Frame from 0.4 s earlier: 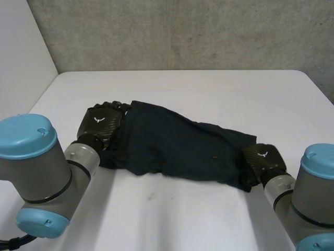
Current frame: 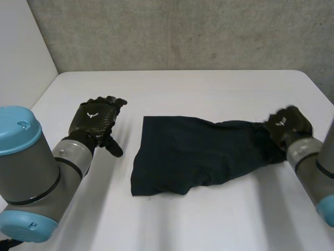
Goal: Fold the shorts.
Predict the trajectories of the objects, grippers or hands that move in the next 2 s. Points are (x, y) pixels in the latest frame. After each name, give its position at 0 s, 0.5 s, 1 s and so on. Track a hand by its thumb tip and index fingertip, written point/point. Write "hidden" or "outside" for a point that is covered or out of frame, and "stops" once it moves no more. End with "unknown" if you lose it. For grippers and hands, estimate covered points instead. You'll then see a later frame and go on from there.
dark navy shorts: (196, 152) (171, 156) (172, 157) (170, 160) (166, 164)
left robot hand: (120, 154)/(125, 102) (111, 150)/(116, 98) (143, 155)/(151, 108) (155, 165)/(162, 127) (144, 175)/(149, 147)
right robot hand: (266, 140)/(264, 128) (128, 195)/(119, 183) (175, 164)/(165, 131) (199, 148)/(190, 113) (192, 152)/(186, 133)

